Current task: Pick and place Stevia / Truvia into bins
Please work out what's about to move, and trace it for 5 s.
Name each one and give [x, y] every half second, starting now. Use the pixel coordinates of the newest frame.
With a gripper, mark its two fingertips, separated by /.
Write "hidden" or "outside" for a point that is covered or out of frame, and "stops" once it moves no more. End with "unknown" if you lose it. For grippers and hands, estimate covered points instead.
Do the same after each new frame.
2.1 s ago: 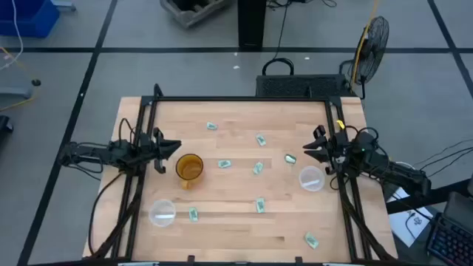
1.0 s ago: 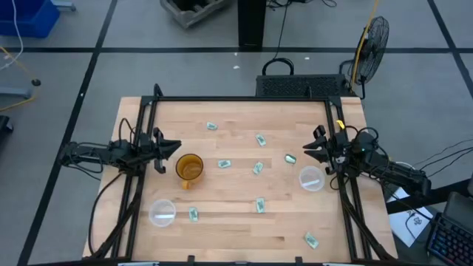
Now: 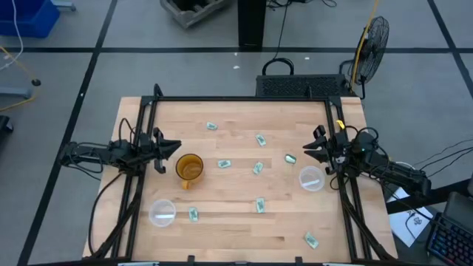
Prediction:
robot's left gripper: [181, 142]/[181, 144] [181, 142]/[182, 144] [180, 138]/[181, 141] [180, 137]/[181, 139] [172, 126]/[173, 128] [185, 111]/[186, 113] [198, 104]/[204, 111] [200, 99]/[206, 106] [201, 103]/[207, 109] stops
robot's right gripper: [303, 152]/[302, 149] [303, 152]/[302, 148] [304, 152]/[302, 148] [304, 151]/[303, 148] [303, 136]/[303, 133] [281, 124]/[283, 116] [266, 135]/[269, 129] [257, 139]/[260, 134] [258, 138]/[261, 134] [262, 139]/[262, 139] [292, 164]/[292, 164]

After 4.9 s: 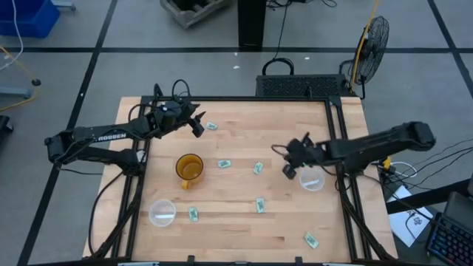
robot's left gripper: [200, 105]/[205, 111] [201, 103]/[206, 110] [201, 103]/[206, 109] [201, 107]/[206, 114] [207, 119]/[211, 125] [212, 124]/[215, 131] [214, 126]/[215, 131] [216, 127]/[216, 127] [193, 154]/[193, 154] [170, 193]/[170, 193] [166, 215]/[166, 216]
robot's right gripper: [285, 158]/[286, 158] [311, 179]/[311, 179] [311, 179]/[314, 176] [303, 180]/[306, 177] [282, 145]/[285, 140] [275, 132]/[278, 128] [276, 130]/[279, 126] [276, 130]/[279, 126] [274, 122]/[278, 117] [280, 103]/[284, 100] [282, 101]/[286, 98]

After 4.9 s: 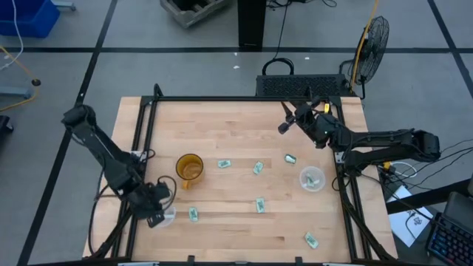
green sweetener packet: [224, 163] [224, 163] [224, 163] [224, 163] [224, 163] [224, 163] [224, 163] [225, 163] hidden [165, 185] [166, 199]
robot's left gripper: [164, 213]/[164, 213] [162, 215]/[162, 215] [163, 214]/[163, 215] [164, 211]/[167, 216] [194, 184]/[194, 191] [210, 151]/[212, 158] [225, 156]/[225, 162] [224, 157]/[224, 161] [222, 155]/[222, 155] [169, 179]/[169, 179] [164, 209]/[164, 209]
robot's right gripper: [282, 101]/[286, 97] [281, 102]/[285, 99] [276, 108]/[279, 104] [267, 122]/[269, 117] [264, 133]/[266, 128] [257, 133]/[258, 129] [259, 138]/[260, 134] [261, 139]/[263, 135] [264, 133]/[266, 129] [263, 125]/[265, 121] [263, 121]/[265, 117]

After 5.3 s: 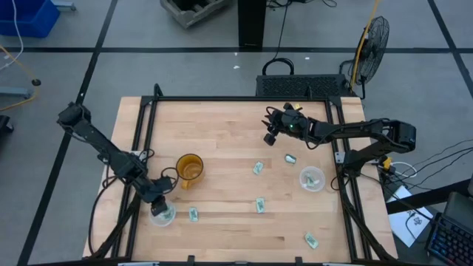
robot's left gripper: [166, 209]/[166, 209] [168, 212]/[168, 213] [166, 213]/[167, 214] [180, 214]/[180, 214] [196, 189]/[196, 190] [204, 164]/[204, 166] [204, 134]/[205, 136] [203, 127]/[204, 129] stops
robot's right gripper: [262, 120]/[265, 116] [261, 118]/[264, 115] [261, 119]/[264, 115] [264, 135]/[265, 131] [284, 156]/[286, 151] [285, 163]/[287, 155] [287, 163]/[291, 156] [287, 156]/[288, 154] [286, 151]/[286, 151] [304, 182]/[304, 182] [318, 179]/[318, 179]

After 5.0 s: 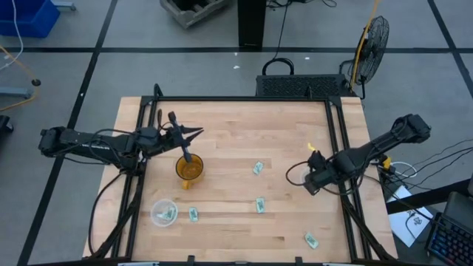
robot's left gripper: [203, 128]/[204, 130] [203, 129]/[204, 130] [206, 136]/[207, 138] [211, 139]/[212, 141] [210, 131]/[212, 138] stops
robot's right gripper: [318, 179]/[318, 179] [311, 181]/[314, 179] [308, 180]/[311, 178] [275, 162]/[277, 158] [257, 167]/[259, 158] [254, 172]/[255, 164] [254, 170]/[256, 165] [265, 165]/[265, 164] [304, 173]/[304, 172] [313, 178]/[314, 177] [308, 180]/[311, 178]

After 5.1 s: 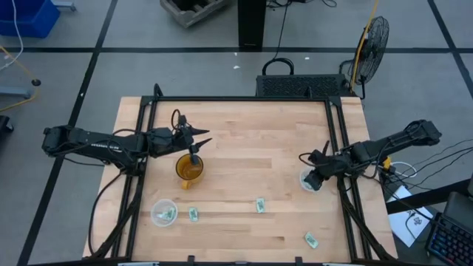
green sweetener packet: [260, 205] [260, 205] [260, 205] [260, 205] [260, 205] [262, 205] [254, 203] [210, 202] [171, 207] [168, 211] [169, 212]
robot's left gripper: [210, 131]/[212, 138] [227, 148]/[227, 156] [252, 185]/[249, 192] [262, 196]/[260, 203] [264, 198]/[261, 204] [264, 198]/[262, 204] [261, 198]/[261, 199] [212, 201]/[212, 202] [175, 199]/[175, 199] [166, 210]/[166, 211] [164, 207]/[164, 210]
robot's right gripper: [305, 180]/[307, 178] [286, 162]/[286, 157] [287, 150]/[289, 147] [287, 158]/[287, 155] [286, 155]/[286, 151] [277, 158]/[277, 154] stops

